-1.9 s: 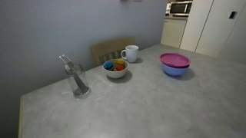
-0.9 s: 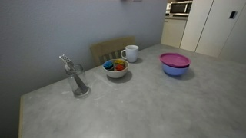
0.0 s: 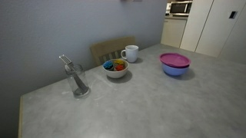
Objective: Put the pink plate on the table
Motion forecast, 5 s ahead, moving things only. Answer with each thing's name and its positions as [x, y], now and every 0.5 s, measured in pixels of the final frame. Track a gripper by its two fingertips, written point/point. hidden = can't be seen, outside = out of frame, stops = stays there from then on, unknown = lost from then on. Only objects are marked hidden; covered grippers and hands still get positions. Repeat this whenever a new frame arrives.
gripper: outside [225, 6]/[214, 1] [216, 13]/[207, 12] [207, 24]/[203, 28] [198, 35]/[195, 37] [196, 36]/[194, 39] [190, 38]/[187, 42] [182, 44]/[179, 48] [179, 49]/[175, 53] [179, 50]/[176, 53] [179, 53]/[177, 55]

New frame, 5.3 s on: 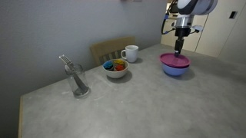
pink plate: [175, 60] [175, 60] [175, 60] [175, 57] [174, 54] [170, 55] [165, 60] [162, 67] [158, 73] [155, 81] [154, 88]
gripper: [178, 55]/[177, 57] [177, 56]/[177, 57] [177, 56]/[177, 56] [176, 52]/[176, 52] [174, 47]/[174, 48] [167, 48]/[168, 48] [159, 51]/[160, 51] [154, 58]/[155, 59] [153, 64]/[154, 64] [144, 68]/[145, 68] [150, 76]/[150, 76]

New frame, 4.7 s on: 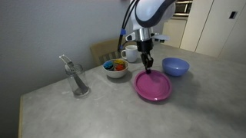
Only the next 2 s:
pink plate: [153, 85] [155, 90] stops
gripper: [148, 73]/[148, 73] [149, 76]/[151, 78] [148, 67]/[151, 73] [159, 48]/[160, 57] [169, 37]/[169, 46]

